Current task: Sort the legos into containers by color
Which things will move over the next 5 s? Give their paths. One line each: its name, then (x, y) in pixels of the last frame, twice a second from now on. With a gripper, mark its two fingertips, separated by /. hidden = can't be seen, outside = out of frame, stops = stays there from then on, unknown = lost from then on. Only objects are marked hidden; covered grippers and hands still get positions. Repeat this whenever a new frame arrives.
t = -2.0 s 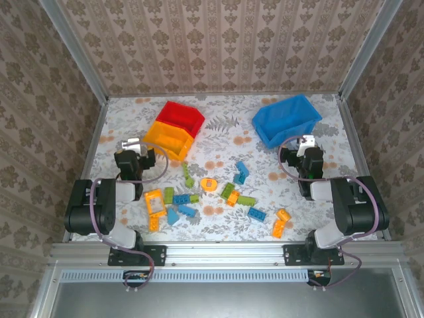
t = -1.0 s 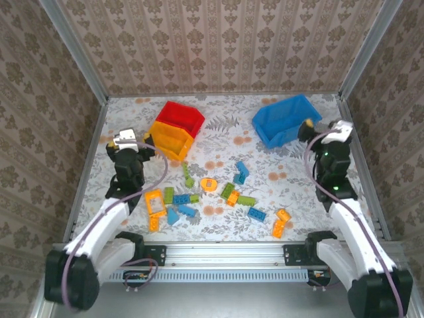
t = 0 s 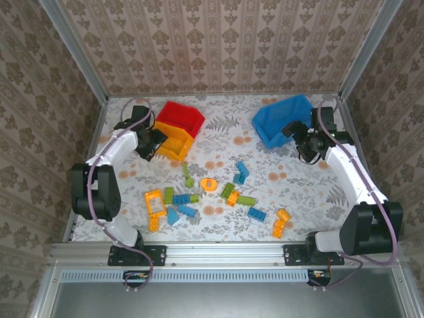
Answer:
yellow bin: (168, 140) (171, 141) (175, 141) (176, 139) stops
red bin: (181, 119) (187, 122) (199, 130) (204, 135) (208, 138) stops
blue bin: (287, 121) (287, 121) (280, 122) (262, 124) (249, 127) (244, 128) stops
orange curved brick: (283, 215) (283, 215) (283, 215) (283, 215) (283, 215) (283, 215) (283, 215) (283, 215) (282, 215) (271, 193) (250, 154)
robot's left gripper: (153, 155)/(163, 142) (160, 153)/(163, 150) (163, 142)/(165, 142) (163, 140)/(165, 140) (165, 141)/(167, 141) (164, 141)/(169, 141) (153, 136)/(168, 133) (195, 168)/(209, 172) (202, 180)/(215, 186) (206, 174)/(219, 181) (210, 148)/(225, 152)
robot's right gripper: (286, 134)/(299, 151) (287, 128)/(301, 144) (288, 127)/(294, 132) (275, 127)/(278, 127) (260, 125)/(262, 125) (257, 123)/(271, 124) (270, 136)/(285, 139) (279, 194)/(297, 206) (276, 209)/(290, 224) (277, 195)/(285, 203) (242, 144)/(251, 148)

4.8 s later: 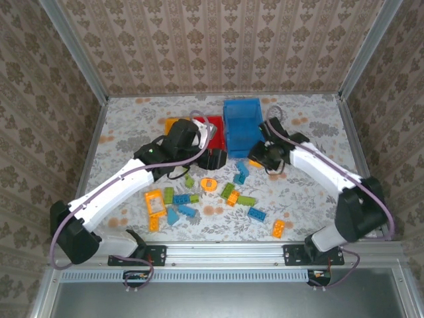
orange curved brick: (256, 162) (240, 142) (238, 140) (236, 138) (235, 136) hidden hidden (235, 136) (235, 136) hidden hidden
green sloped brick: (186, 170) (186, 170) (186, 171) (186, 171) (184, 165) (181, 149) (181, 145) (183, 148) stops
robot's left gripper: (210, 152)/(225, 157) (207, 149)/(224, 151) (181, 163)/(197, 159) (178, 173)/(190, 169) (183, 173)/(186, 172) (178, 160)/(181, 160) (176, 144)/(180, 143) (173, 145)/(184, 143) (186, 160)/(199, 160) (189, 165)/(202, 165) (187, 165)/(200, 164)
robot's right gripper: (253, 158)/(261, 163) (238, 138)/(246, 141) (235, 140)/(250, 145) (230, 135)/(245, 138) (226, 148)/(241, 151) (215, 146)/(229, 146) (215, 153)/(229, 154) (235, 166)/(250, 167) (238, 171)/(251, 170) (241, 170)/(247, 170) (239, 161)/(244, 160)

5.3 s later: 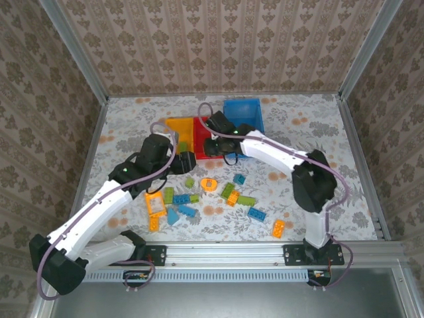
orange window frame piece: (155, 203) (155, 203) (155, 203) (155, 203) (155, 203) (155, 203) (154, 203) (167, 172) (193, 135) (246, 115) (248, 124)
robot's left gripper: (179, 159)/(193, 158) (173, 162)/(187, 161) (170, 165)/(185, 163) (154, 176)/(168, 172) (133, 197)/(146, 190) (118, 201)/(132, 194) (117, 204)/(130, 197) (116, 204)/(129, 197) (158, 162)/(170, 158) (205, 128)/(217, 127) (211, 129)/(223, 128)
robot's right gripper: (209, 150)/(214, 149) (204, 147)/(211, 146) (202, 143)/(213, 142) (196, 158)/(208, 154) (162, 195)/(170, 190) (158, 197)/(165, 194) (159, 195)/(163, 193) (154, 182)/(154, 182) (204, 123)/(204, 123) (257, 105)/(257, 105) (255, 115)/(255, 115)

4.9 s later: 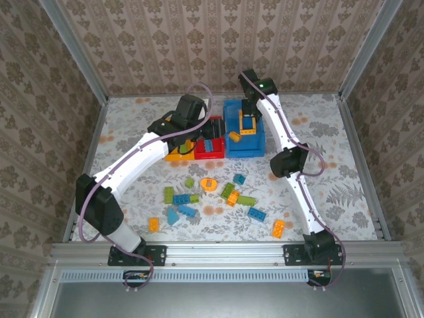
orange window frame piece: (247, 123) (252, 129) stops
small green square brick: (189, 182) (189, 182) (189, 182) (189, 182) hidden hidden hidden hidden hidden (181, 140) hidden
robot's left gripper: (210, 129)/(223, 128) (210, 129)/(222, 128) (204, 132)/(216, 131) (189, 159)/(202, 157) (179, 180)/(193, 179) (181, 186)/(195, 187) (185, 180)/(189, 181) (177, 137)/(181, 137) (177, 136)/(181, 135) (173, 139)/(185, 138) (170, 146)/(183, 143)
robot's right gripper: (255, 114)/(255, 114) (244, 117)/(261, 115) (254, 121)/(276, 117) (252, 169)/(274, 165) (241, 191)/(260, 183) (237, 187)/(254, 178) (230, 183)/(246, 173) (217, 167)/(234, 158) stops

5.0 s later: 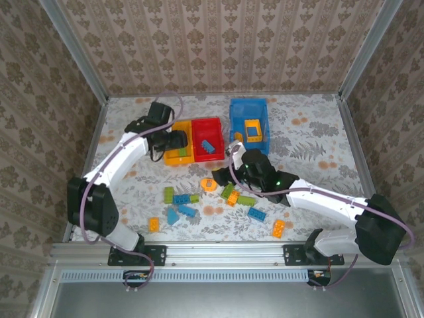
small teal square brick: (239, 179) (239, 179) hidden hidden hidden hidden hidden (202, 151) stops
round orange printed piece: (209, 184) (209, 184) (209, 184) (209, 184) (209, 184) (209, 184) (209, 184) (209, 184) (208, 184) (208, 184) (221, 159)
robot's left gripper: (170, 145)/(183, 142) (194, 173)/(207, 175) (195, 172)/(208, 174) (193, 172)/(206, 174) (176, 155)/(188, 153) (176, 155)/(187, 152) (171, 159)/(183, 156) (163, 181)/(175, 176) (163, 192)/(174, 186) (167, 188)/(178, 182) (168, 187)/(179, 180)
robot's right gripper: (215, 169)/(232, 157) (237, 174)/(257, 174) (235, 175)/(249, 180) (235, 176)/(240, 178) (206, 156)/(212, 155) (202, 149)/(211, 147) (200, 147)/(214, 144) (205, 181)/(218, 168) (209, 197)/(220, 178) (204, 190)/(213, 175) (206, 180)/(211, 173)

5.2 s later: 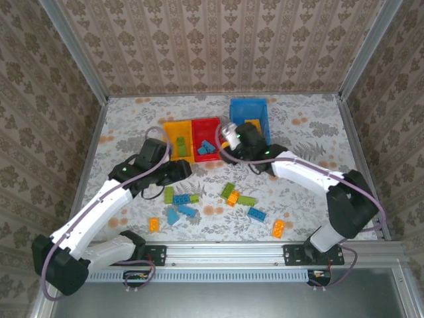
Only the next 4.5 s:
round orange printed piece: (228, 147) (247, 144) stops
green rectangular brick: (169, 195) (169, 195) (169, 195) (169, 195) (169, 194) (168, 192) (170, 173) (171, 144) (171, 146) (176, 150)
robot's left gripper: (177, 175)/(188, 170) (207, 153)/(219, 153) (223, 145)/(235, 149) (205, 150)/(218, 153) (158, 196)/(174, 192) (162, 196)/(171, 194) (167, 167)/(174, 166) (169, 141)/(174, 140) (162, 143)/(174, 143) (158, 142)/(173, 142)
robot's right gripper: (222, 152)/(229, 147) (242, 140)/(251, 139) (243, 140)/(252, 139) (239, 136)/(255, 134) (203, 190)/(216, 175) (200, 193)/(210, 177) (203, 180)/(216, 165) (221, 160)/(237, 149) (226, 172)/(241, 159) (220, 191)/(232, 172)

